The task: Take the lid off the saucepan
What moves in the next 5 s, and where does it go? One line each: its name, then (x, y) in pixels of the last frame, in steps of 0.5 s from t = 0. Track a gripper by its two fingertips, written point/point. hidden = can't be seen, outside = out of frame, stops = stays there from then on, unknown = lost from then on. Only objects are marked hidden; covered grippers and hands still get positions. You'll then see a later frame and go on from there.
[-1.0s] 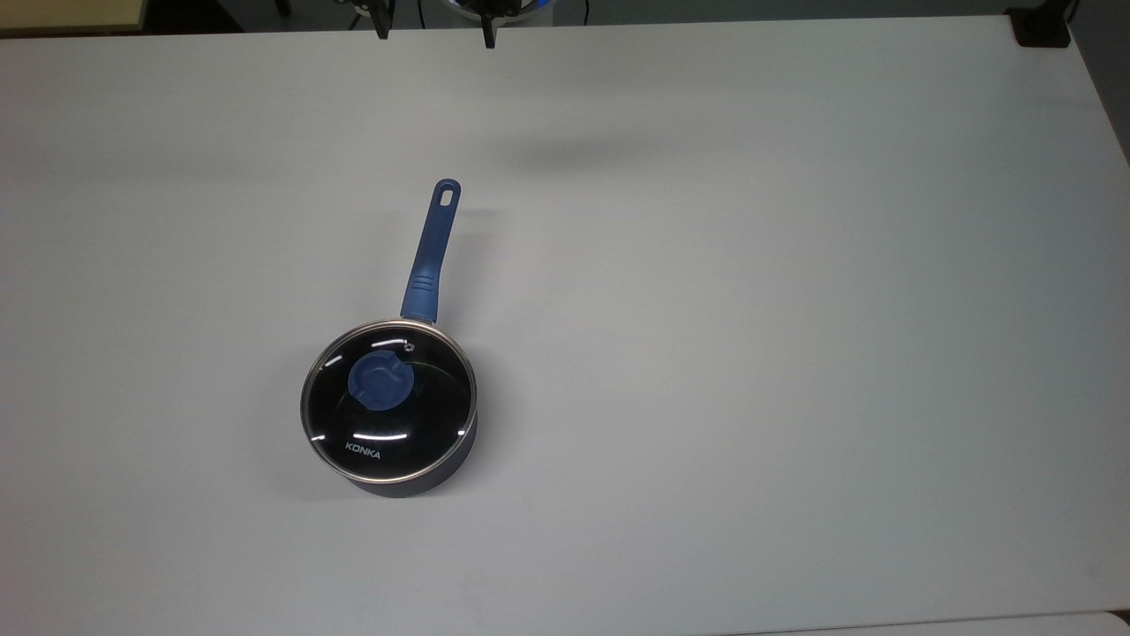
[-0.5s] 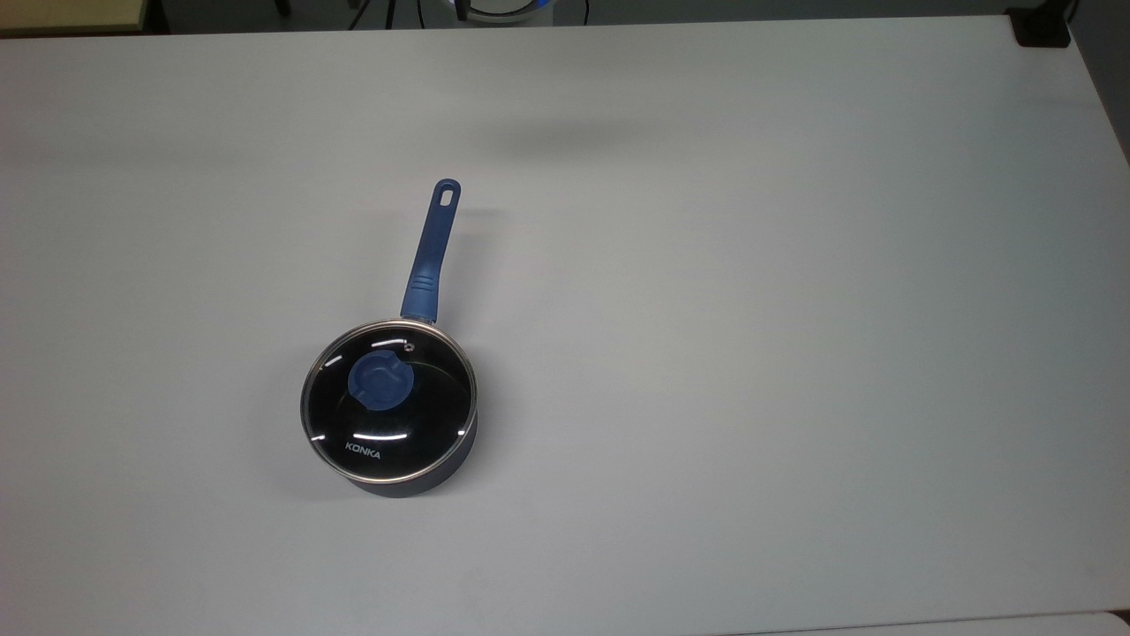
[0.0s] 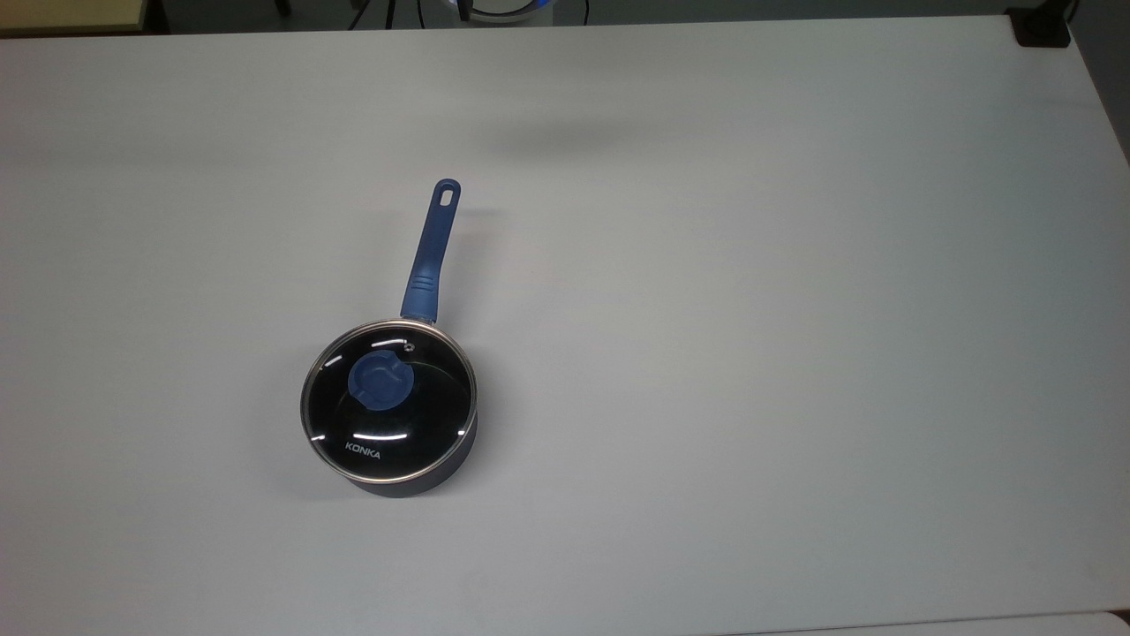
glass lid with blue knob: (388, 399) (388, 399) (388, 399) (388, 399) (388, 399) (389, 399) (390, 401) (386, 401) (338, 366) (201, 315) (143, 310)
gripper: (363, 3)/(462, 13) (357, 42)/(455, 53) (321, 172)/(411, 194) (308, 287)/(384, 325) (329, 333)/(397, 379) (341, 359)/(404, 409) (361, 372)/(408, 410) (360, 374)/(404, 409) (316, 331)/(364, 367) (146, 271)/(186, 310) (109, 282)/(139, 318)

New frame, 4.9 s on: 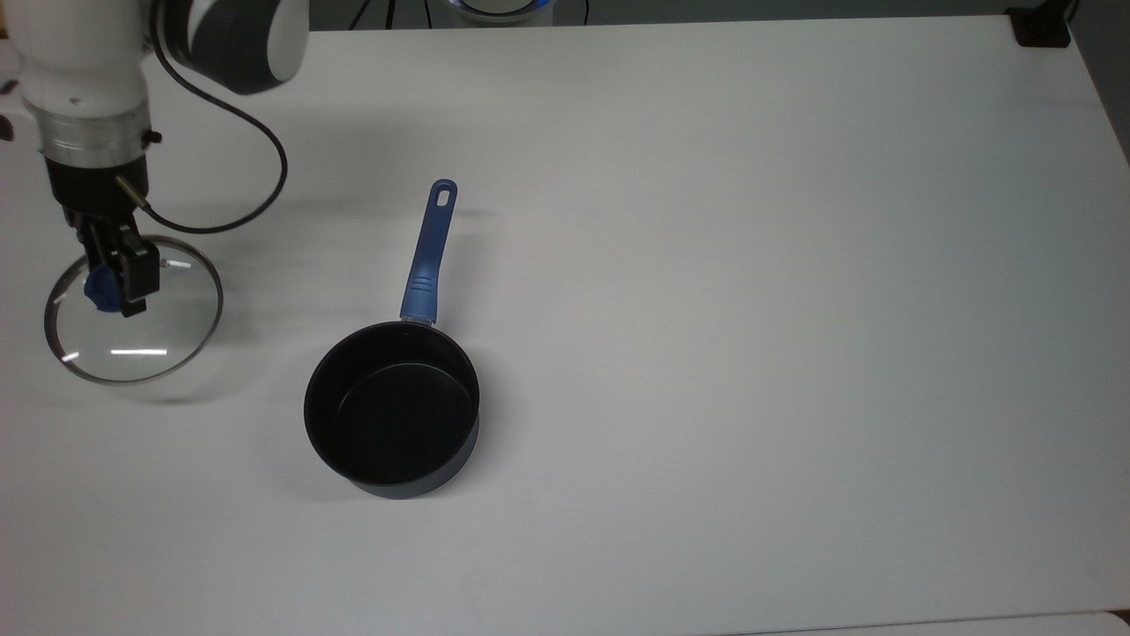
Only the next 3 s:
glass lid with blue knob: (132, 307) (174, 319) (189, 326) stops
gripper: (102, 275)/(132, 312) (151, 294)/(181, 328) (165, 299)/(194, 333) (169, 288)/(208, 335) (229, 241)/(284, 289) (364, 106)/(448, 140) (409, 61)/(503, 80)

